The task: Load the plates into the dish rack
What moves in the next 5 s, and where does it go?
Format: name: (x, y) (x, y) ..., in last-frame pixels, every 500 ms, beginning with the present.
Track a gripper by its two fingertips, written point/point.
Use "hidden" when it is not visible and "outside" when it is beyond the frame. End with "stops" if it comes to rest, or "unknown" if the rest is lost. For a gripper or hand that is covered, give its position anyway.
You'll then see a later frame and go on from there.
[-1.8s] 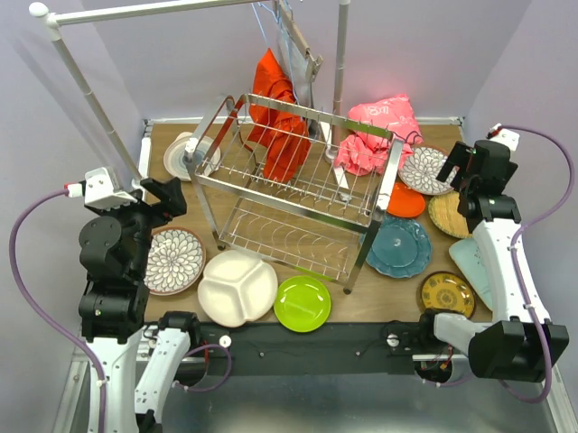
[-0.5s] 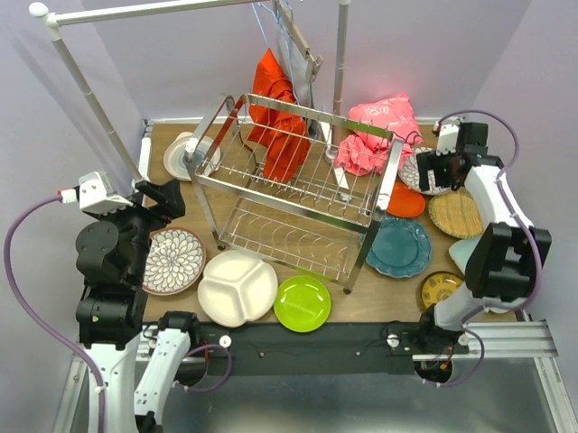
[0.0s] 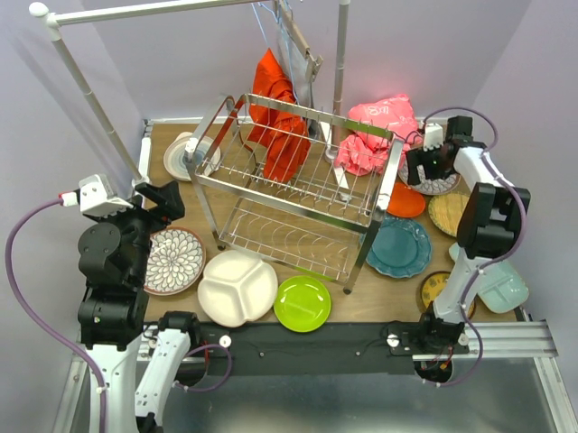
floral plate with brown rim: (429, 170) (430, 170) (433, 169) (440, 166) (450, 157) (460, 136) (465, 70) (449, 45) (426, 36) (406, 47) (393, 61)
robot's left gripper: (142, 194)/(174, 181) (141, 194)/(172, 180) (142, 192)/(173, 178) (132, 184)/(164, 170) (118, 150)/(151, 138) (155, 98)/(185, 96) (217, 58)/(236, 62) (306, 49)/(319, 50) (361, 56)/(374, 51) (365, 55)/(382, 46) (358, 68)/(378, 56)
robot's right gripper: (407, 183)/(431, 177) (397, 191)/(414, 183) (405, 184)/(413, 180) (422, 164)/(422, 164) (426, 162)/(426, 162) (438, 138)/(438, 138) (451, 87)/(451, 87) (442, 66)/(442, 66) (425, 68)/(425, 68) (406, 82)/(406, 82) (391, 102)/(391, 102)

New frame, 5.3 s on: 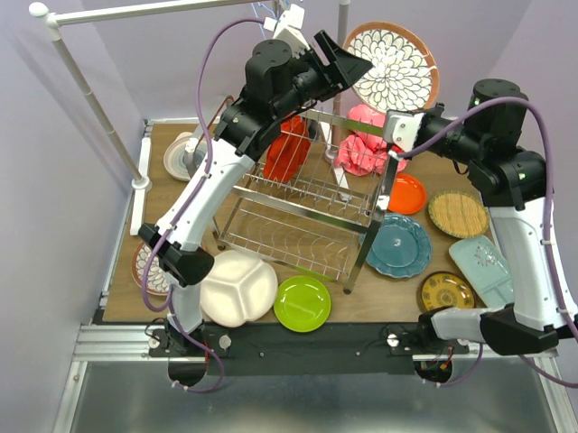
floral plate with brown rim: (391, 69) (387, 65) (386, 66) (368, 50) (320, 34) (215, 52) (188, 72) (189, 85) (211, 90) (221, 98) (225, 106)
robot's left gripper: (351, 72)/(368, 63) (347, 68)/(347, 68) (341, 63)/(341, 63) (321, 47)/(321, 47) (270, 30)/(270, 30) (160, 56)/(160, 56) (142, 97)/(142, 97) (150, 90)/(150, 90) (172, 83)/(172, 83) (202, 88)/(202, 88) (209, 97)/(209, 97)
robot's right gripper: (386, 113)/(386, 113) (378, 115)/(378, 115) (370, 122)/(372, 110) (377, 120)/(394, 88) (387, 107)/(420, 70) (417, 83)/(468, 69) (436, 85)/(477, 95) (436, 85)/(474, 99) (435, 86)/(472, 100) (436, 89)/(473, 103) (440, 90)/(476, 105)

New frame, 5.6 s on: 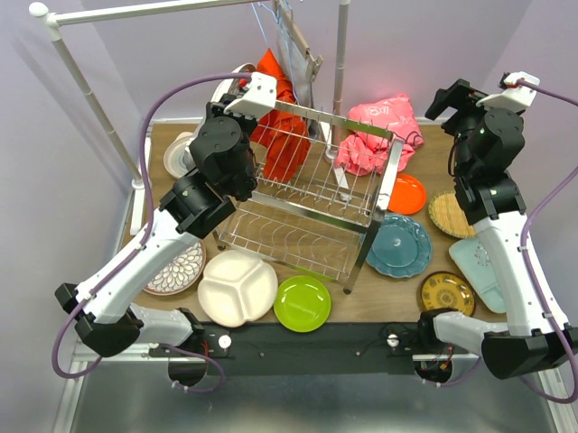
robot's left gripper: (213, 105)/(213, 105) (212, 108)/(212, 108) (210, 110)/(210, 110) (198, 107)/(206, 108) (177, 95)/(198, 95) (127, 96)/(157, 88) (99, 93)/(127, 81) (148, 154)/(161, 141) (165, 175)/(175, 163) (182, 176)/(190, 162) (184, 182)/(188, 168)
robot's right gripper: (442, 90)/(478, 105) (443, 91)/(479, 107) (442, 91)/(478, 107) (443, 91)/(478, 107) (442, 91)/(477, 106) (436, 95)/(471, 108) (428, 107)/(465, 115) (422, 119)/(458, 125) (422, 121)/(457, 129) (427, 121)/(461, 130) (429, 121)/(463, 130)

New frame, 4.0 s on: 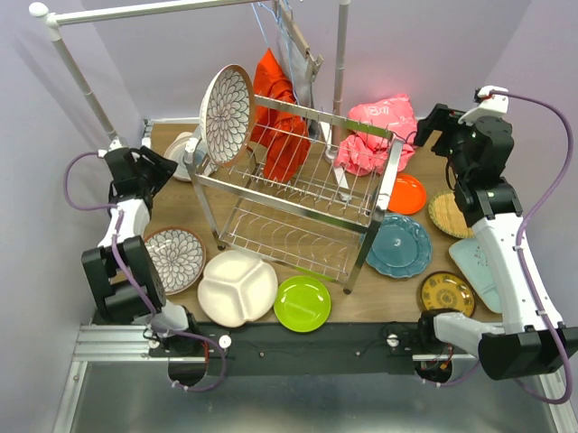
cream plate with blue swirl center: (191, 158) (191, 158) (191, 158) (191, 158) (191, 158) (188, 158) (178, 146) (166, 127) (153, 113) (131, 99) (114, 72)
robot's left gripper: (165, 175)/(175, 163) (182, 176)/(190, 162) (184, 182)/(188, 168) (185, 185)/(187, 174) (185, 182)/(185, 178) (179, 181)/(179, 181) (161, 167)/(161, 167) (144, 150)/(144, 150) (134, 143)/(134, 143) (107, 129)/(107, 129) (70, 115)/(70, 115)
robot's right gripper: (422, 121)/(457, 129) (427, 121)/(461, 130) (429, 121)/(463, 130) (433, 116)/(467, 127) (434, 116)/(468, 127) (439, 116)/(473, 127) (442, 114)/(477, 126) (447, 107)/(484, 115) (444, 95)/(485, 94) (424, 100)/(464, 89) (411, 97)/(445, 79)

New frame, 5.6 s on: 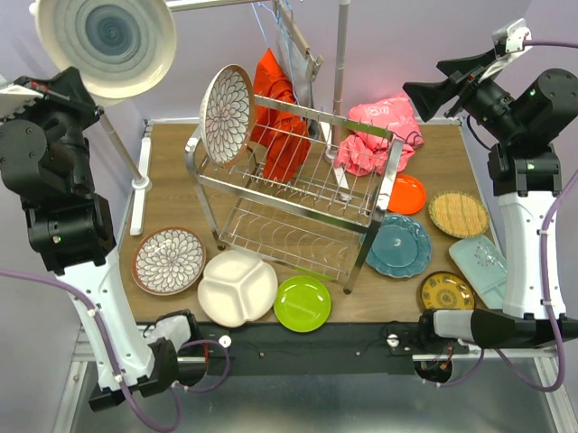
cream plate with blue swirl center: (107, 32) (204, 25) (295, 24) (330, 36) (336, 38) (341, 41) (339, 48) (337, 57) (337, 68) (338, 76) (338, 79)
robot's left gripper: (67, 68)/(67, 68) (171, 32)/(171, 32) (239, 34)/(239, 34) (279, 47)/(279, 47) (284, 48)/(284, 48) (287, 50)/(287, 50) (290, 52)/(290, 52) (255, 57)/(273, 58) (284, 73)/(302, 78) (300, 78)/(310, 80) (307, 72)/(314, 73)
robot's right gripper: (406, 83)/(437, 64) (395, 93)/(417, 73) (379, 80)/(394, 60) (367, 70)/(381, 54) (368, 50)/(377, 47) (373, 41)/(376, 40) (371, 42)/(373, 40) (369, 50)/(370, 49) (366, 59)/(366, 57) (366, 66)/(365, 64) (365, 67)/(365, 65)

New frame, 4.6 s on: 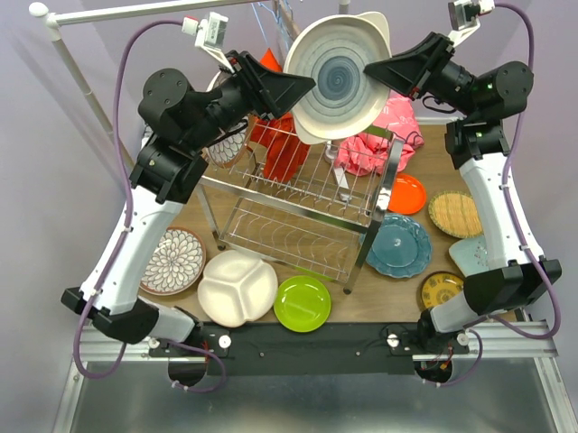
cream plate with blue swirl center: (338, 78) (339, 79) (331, 95) (312, 100) (271, 90) (243, 86) (238, 100) (238, 109) (245, 118) (248, 121) (248, 122)
robot's left gripper: (303, 77)/(312, 78) (306, 74)/(313, 75) (300, 84)/(308, 87) (286, 87)/(294, 90) (239, 81)/(248, 83) (212, 80)/(223, 81) (214, 92)/(224, 93) (217, 98)/(227, 100) (227, 108)/(236, 111) stops
robot's right gripper: (366, 66)/(365, 65) (365, 67)/(364, 66) (367, 67)/(367, 63) (368, 71)/(372, 59) (381, 69)/(388, 53) (395, 73)/(406, 61) (399, 72)/(411, 63) (400, 74)/(412, 66) stops

